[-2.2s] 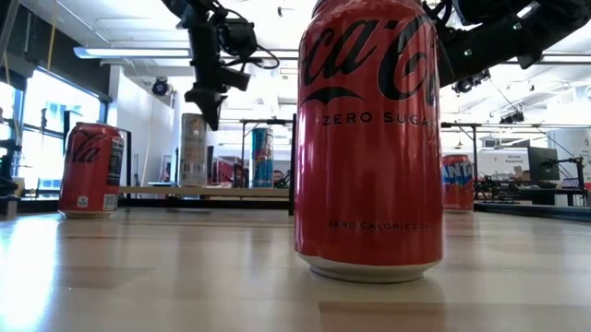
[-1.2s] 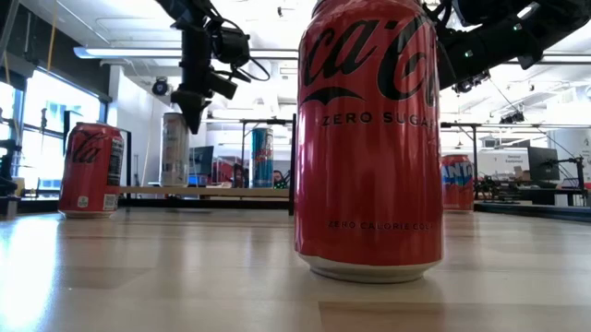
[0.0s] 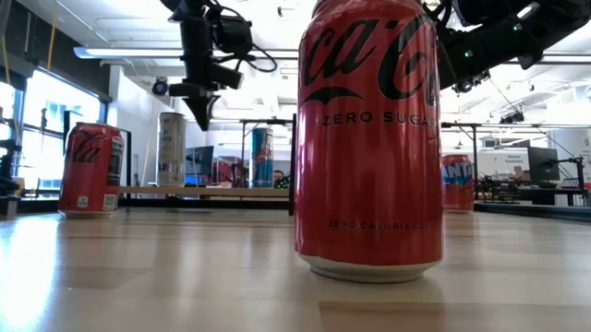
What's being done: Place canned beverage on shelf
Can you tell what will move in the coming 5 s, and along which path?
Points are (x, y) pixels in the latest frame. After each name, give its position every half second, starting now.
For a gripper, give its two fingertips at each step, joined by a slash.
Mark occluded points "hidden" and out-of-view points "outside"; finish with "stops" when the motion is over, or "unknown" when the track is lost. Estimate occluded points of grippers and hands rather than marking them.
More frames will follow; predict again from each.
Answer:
robot's left gripper: (205, 131)/(205, 131) (201, 159)/(201, 159) (190, 162)/(190, 162) (189, 162)/(189, 162) (189, 162)/(189, 162) (188, 163)/(188, 163) (193, 168)/(193, 168) (187, 169)/(187, 169) (181, 169)/(181, 169) (180, 161)/(180, 161) (171, 164)/(171, 164)

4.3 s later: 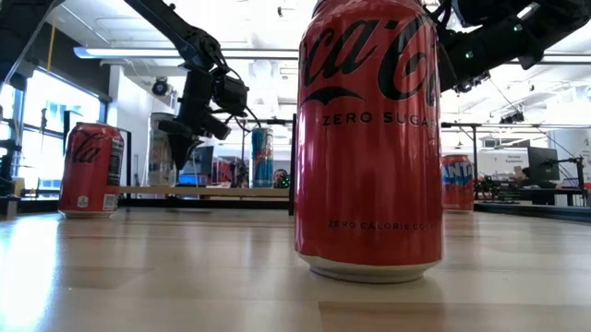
tall silver can: (163, 149) (163, 149) (162, 149) (153, 150) stops
robot's left gripper: (178, 168)/(178, 168) (178, 150)/(178, 150) (170, 164)/(170, 164) (166, 164)/(166, 164) (168, 162)/(168, 162) (171, 148)/(171, 148) (161, 160)/(161, 160) (168, 158)/(168, 158) (171, 131)/(171, 131) (144, 131)/(144, 131) (125, 131)/(125, 131)

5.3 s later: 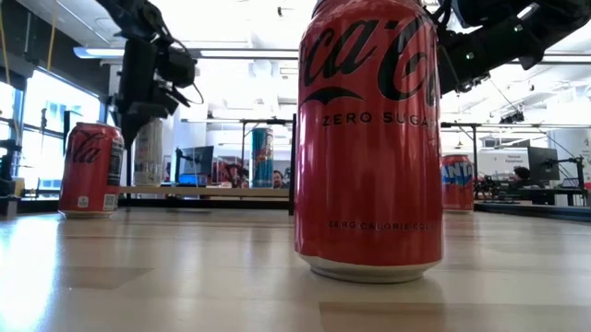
tall silver can: (149, 150) (152, 151) (159, 152) stops
red Coca-Cola can: (91, 171) (91, 171) (91, 171) (91, 171) (91, 171) (91, 171) (91, 171) (91, 171) (92, 171) (100, 171) (117, 172)
robot's left gripper: (125, 149)/(125, 149) (140, 159)/(140, 159) (150, 157)/(150, 157) (145, 154)/(145, 154) (167, 128)/(167, 128) (181, 97)/(181, 97) (119, 88)/(119, 81) (95, 107)/(100, 99) (96, 122)/(97, 116) (99, 139)/(97, 133) (116, 139)/(119, 135)
robot's right gripper: (364, 127)/(364, 127) (363, 125)/(363, 125) (363, 125)/(363, 125) (363, 125)/(363, 125) (363, 125)/(363, 125) (351, 106)/(351, 106) (351, 108)/(351, 108) (353, 113)/(353, 113) stops

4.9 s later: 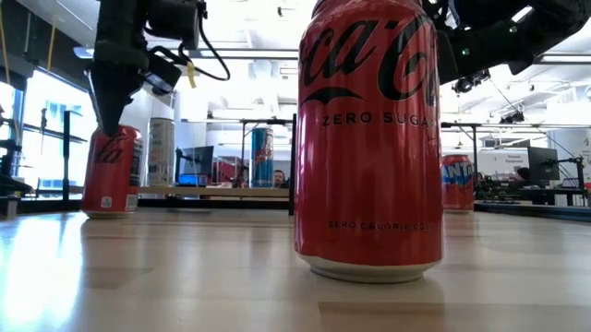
red Coca-Cola can: (113, 172) (135, 172) (135, 172) (135, 172) (135, 172) (134, 172) (134, 172) (141, 172) (147, 172) (154, 169) (168, 154)
robot's left gripper: (109, 139)/(111, 135) (140, 108)/(145, 103) (144, 98)/(147, 91) (137, 122)/(142, 113) (139, 132)/(142, 127) (134, 128)/(136, 121) (128, 138)/(130, 131) (140, 140)/(146, 133) (153, 143)/(159, 135) (154, 144)/(157, 139) (169, 120)/(173, 114)

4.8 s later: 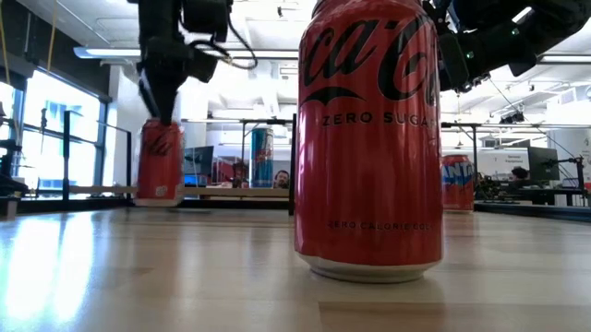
red Coca-Cola can: (160, 163) (181, 139) (208, 148) (223, 155) stops
robot's left gripper: (163, 131)/(166, 125) (177, 112)/(185, 106) (204, 116)/(214, 112) (216, 134)/(228, 131) (213, 134)/(228, 132) (212, 132)/(226, 131) (215, 110)/(226, 108) (200, 81)/(203, 79) (201, 144)/(201, 144) (218, 154)/(218, 154) (219, 156)/(219, 156)

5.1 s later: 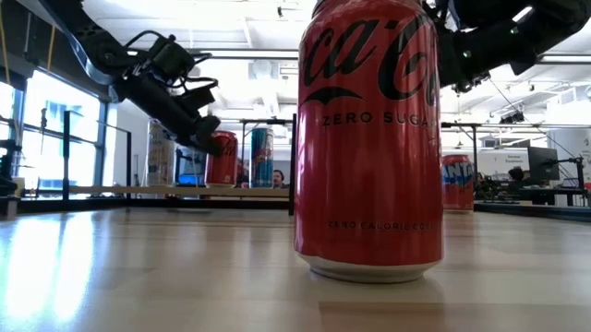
robot's left gripper: (220, 154)/(220, 154) (215, 139)/(215, 139) (218, 131)/(218, 131) (218, 130)/(218, 130) (218, 131)/(218, 131) (218, 131)/(218, 131) (217, 134)/(217, 134) stops
robot's right gripper: (356, 122)/(356, 122) (303, 91)/(304, 92) (269, 121)/(277, 123) (260, 124)/(273, 126) (255, 139)/(268, 140) (254, 145)/(268, 146) (253, 154)/(265, 155) (258, 154)/(268, 154) (262, 156)/(272, 156) (264, 158)/(277, 156) (263, 147)/(277, 144)

